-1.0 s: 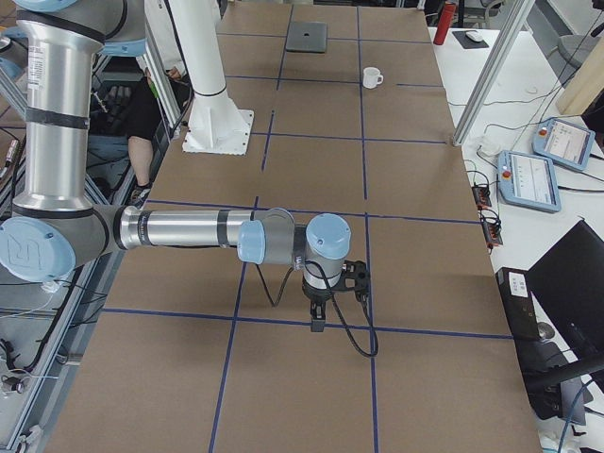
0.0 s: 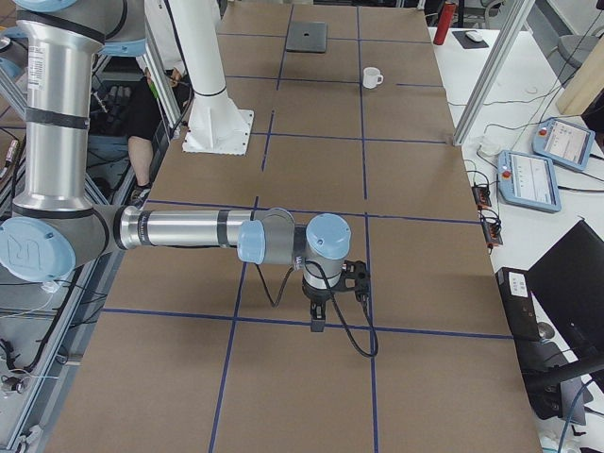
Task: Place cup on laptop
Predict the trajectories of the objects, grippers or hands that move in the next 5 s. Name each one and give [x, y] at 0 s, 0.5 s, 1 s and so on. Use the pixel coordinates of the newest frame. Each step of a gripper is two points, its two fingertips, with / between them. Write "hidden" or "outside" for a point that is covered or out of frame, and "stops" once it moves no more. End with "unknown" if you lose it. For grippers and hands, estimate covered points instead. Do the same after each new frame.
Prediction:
white cup: [372, 77] [372, 77] [372, 77] [372, 77] [372, 77] [372, 77] [373, 76] [375, 52] [350, 30] [328, 21] [313, 24]
right gripper: outside outside outside [385, 69]/[385, 65] [384, 73]/[384, 70] [384, 78]/[384, 74] [383, 82]/[383, 79] [386, 58]/[386, 55] [359, 37]/[360, 34] [337, 27]/[338, 25] [322, 29]/[322, 27]

